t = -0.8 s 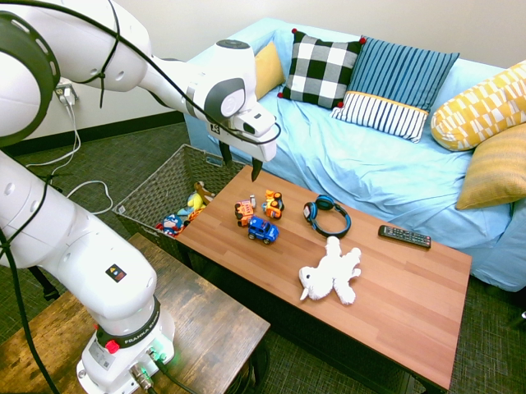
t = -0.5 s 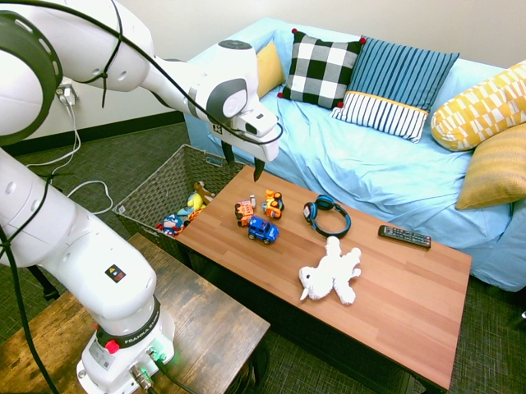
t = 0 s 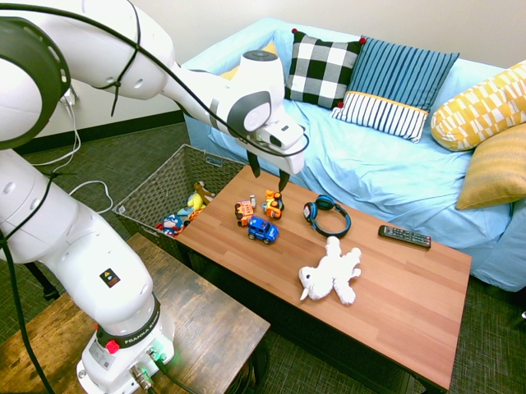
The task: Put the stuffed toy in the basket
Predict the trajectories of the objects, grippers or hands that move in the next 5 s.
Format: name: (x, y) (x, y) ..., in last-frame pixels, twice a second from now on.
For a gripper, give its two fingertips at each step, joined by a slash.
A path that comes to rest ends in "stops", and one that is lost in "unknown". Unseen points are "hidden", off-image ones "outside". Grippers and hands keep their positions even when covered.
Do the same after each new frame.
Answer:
white stuffed unicorn: (331, 273) (331, 273) (331, 273) (331, 273) (331, 273) (331, 273) (331, 273) (334, 252) (314, 214) (274, 175) (234, 135)
gripper: (286, 193)/(265, 179) (318, 233)/(298, 216) (330, 265)/(312, 246) (332, 284)/(316, 263) (333, 289)/(319, 269) (330, 290)/(316, 270) (326, 286)/(318, 274) (330, 267)/(327, 264) (317, 209)/(314, 206) (273, 162)/(270, 161) (228, 137)/(225, 135)

